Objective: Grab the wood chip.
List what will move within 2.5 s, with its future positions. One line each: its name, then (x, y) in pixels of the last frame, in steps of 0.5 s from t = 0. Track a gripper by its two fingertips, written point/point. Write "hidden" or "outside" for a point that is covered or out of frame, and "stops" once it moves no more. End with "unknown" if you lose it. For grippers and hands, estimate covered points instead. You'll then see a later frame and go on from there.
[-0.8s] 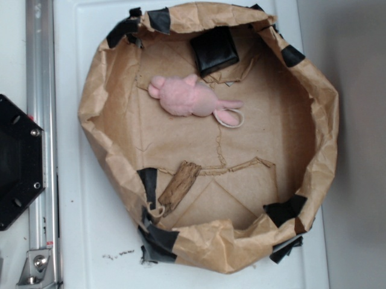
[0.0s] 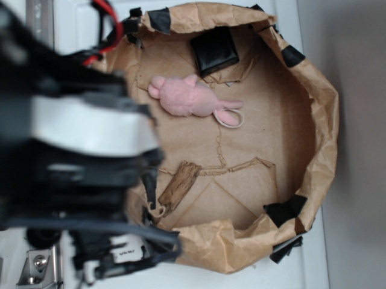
black robot gripper: (90, 250)/(124, 238) (144, 204)/(174, 189) (162, 196)/(194, 192) (180, 188)/(213, 195) (174, 185)/(205, 193) (164, 184)/(193, 190)

